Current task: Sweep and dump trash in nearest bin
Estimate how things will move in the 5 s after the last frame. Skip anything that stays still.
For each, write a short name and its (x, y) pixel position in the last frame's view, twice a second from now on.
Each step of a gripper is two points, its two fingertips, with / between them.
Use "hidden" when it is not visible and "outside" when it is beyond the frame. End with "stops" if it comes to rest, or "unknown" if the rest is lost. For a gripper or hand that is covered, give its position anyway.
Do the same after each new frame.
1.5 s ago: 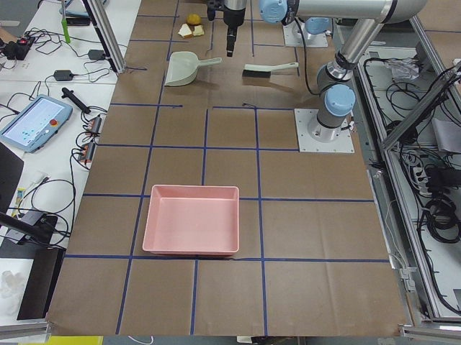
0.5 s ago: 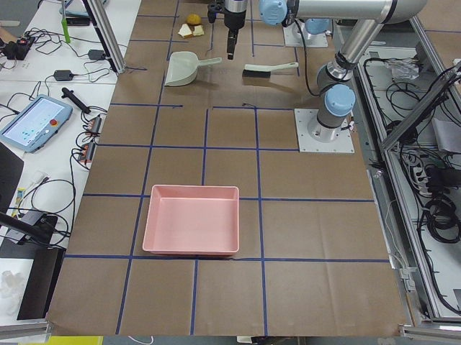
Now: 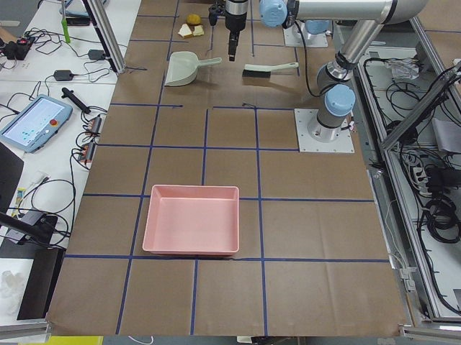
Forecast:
robot's left gripper: (232, 61)/(235, 47) (234, 64)/(236, 50) (238, 70)/(240, 56) (251, 72)/(250, 59) (264, 65)/(262, 52) (270, 64)/(268, 52) (270, 65)/(269, 52) (275, 67)/(275, 55) (282, 72)/(280, 60) (284, 74)/(282, 63) (284, 73)/(282, 65)

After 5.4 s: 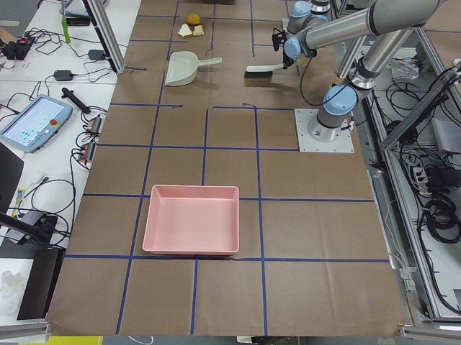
white hand brush with black bristles: (267, 70) (261, 69) (254, 68) (247, 67) (240, 68) (233, 70) (229, 70) (228, 71) (229, 72) stops
robot's left gripper: (285, 69)/(284, 66) (284, 64)/(283, 60) (276, 63)/(275, 60) (267, 67)/(267, 63) (259, 71)/(259, 67) (254, 69)/(253, 65) (251, 69)/(250, 65) (249, 70)/(249, 66) (251, 71)/(251, 68) stops
robot's right gripper: outside outside outside outside outside (214, 10)/outside (206, 27)/(207, 16) (206, 49)/(207, 37) (207, 59)/(209, 48) (209, 63)/(211, 52) (210, 68)/(212, 56)

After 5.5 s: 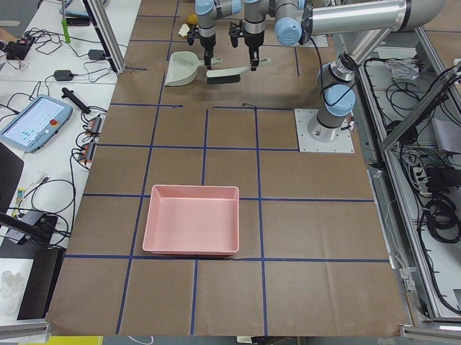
pale green dustpan: (185, 68) (185, 68) (185, 67) (185, 67) (184, 63) (183, 57) (183, 51) (185, 42) (190, 29) (194, 14) (197, 4)
robot's right gripper: (210, 69)/(212, 57) (209, 69)/(212, 59) (209, 69)/(211, 59) (209, 67)/(210, 62) (208, 65)/(209, 61) (207, 59)/(208, 55) (208, 49)/(209, 45) (211, 39)/(212, 35) (216, 20)/(216, 16) (220, 3)/outside outside

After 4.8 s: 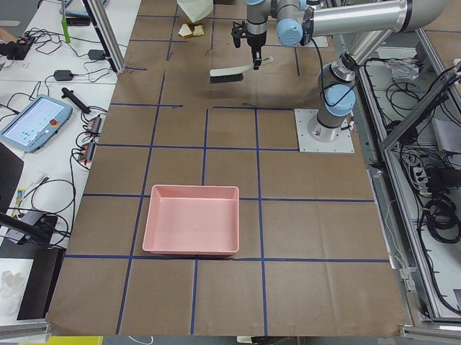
white hand brush with black bristles: (235, 72) (235, 72) (235, 71) (234, 65) (233, 57) (224, 47) (209, 37) (201, 34) (197, 35) (194, 35) (196, 31)
robot's left gripper: (256, 70)/(256, 66) (256, 69)/(256, 65) (257, 69)/(256, 65) (257, 65)/(256, 61) (254, 55)/(254, 51) (243, 47)/(243, 43) (228, 38)/(229, 35) (218, 34)/(219, 31) (211, 35)/(211, 33) (209, 37)/(210, 35) (211, 34)/(212, 31)

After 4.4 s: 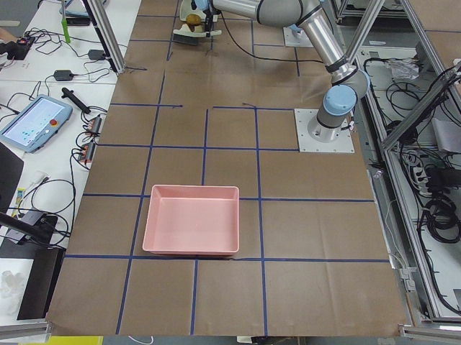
white hand brush with black bristles: (193, 36) (196, 32) (198, 26) (200, 19) (203, 12) (205, 10) (205, 11) (203, 14) (200, 17) (208, 25) (220, 34)
round yellow-orange food item: (194, 19) (194, 19) (194, 19) (197, 16) (199, 13) stops
larger pale bread piece: (185, 30) (185, 28) (186, 24) (187, 19) (189, 14) (190, 13) (191, 13) (190, 14) (188, 16) stops
smaller yellowish bread piece: (198, 30) hidden hidden hidden (207, 16) stops
robot's left gripper: (209, 37)/(209, 35) (211, 35)/(211, 33) (215, 29)/(215, 26) (221, 17)/(221, 14) (225, 5)/(225, 1) (228, 1)/outside outside (221, 2)/outside (219, 12)/(218, 9) (223, 18)/(222, 15) (237, 29)/(236, 26)

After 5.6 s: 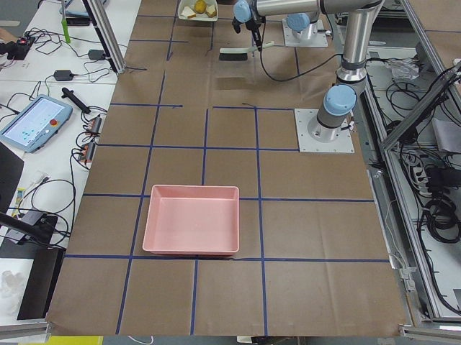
white hand brush with black bristles: (241, 52) (254, 59) (267, 65) (270, 65) (272, 66) (270, 66) (268, 65) stops
larger pale bread piece: (188, 12) (191, 6) (193, 1) hidden hidden hidden hidden hidden hidden hidden hidden
smaller yellowish bread piece: (211, 11) (213, 6) (215, 1) hidden hidden hidden hidden hidden hidden hidden hidden
robot's left gripper: (259, 49)/(258, 47) (274, 62)/(274, 60) (287, 64)/(286, 61) (292, 64)/(291, 60) (292, 65)/(291, 62) (291, 65)/(291, 62) (287, 64)/(287, 61) (286, 64)/(285, 61) (285, 66)/(284, 63) stops

